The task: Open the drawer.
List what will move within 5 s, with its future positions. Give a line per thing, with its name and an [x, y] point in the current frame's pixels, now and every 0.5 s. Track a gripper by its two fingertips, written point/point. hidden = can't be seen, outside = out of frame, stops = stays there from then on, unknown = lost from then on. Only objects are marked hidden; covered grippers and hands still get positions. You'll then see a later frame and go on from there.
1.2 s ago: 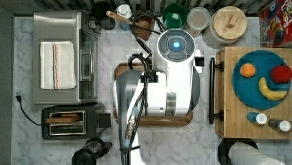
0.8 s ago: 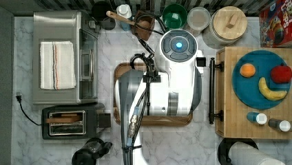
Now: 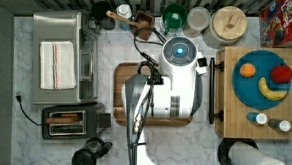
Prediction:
gripper: [184, 86]/[164, 76] [193, 82]/[171, 78] [205, 81]/[183, 81] [221, 79]/[198, 79] [226, 77]/[205, 77] [222, 81]/[202, 81] [220, 84]/[200, 83] stops

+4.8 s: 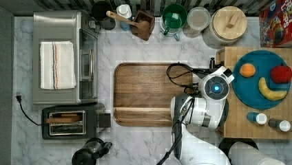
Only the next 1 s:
gripper: [219, 86]/[200, 85] [219, 86]/[200, 84] [210, 86]/[192, 83]

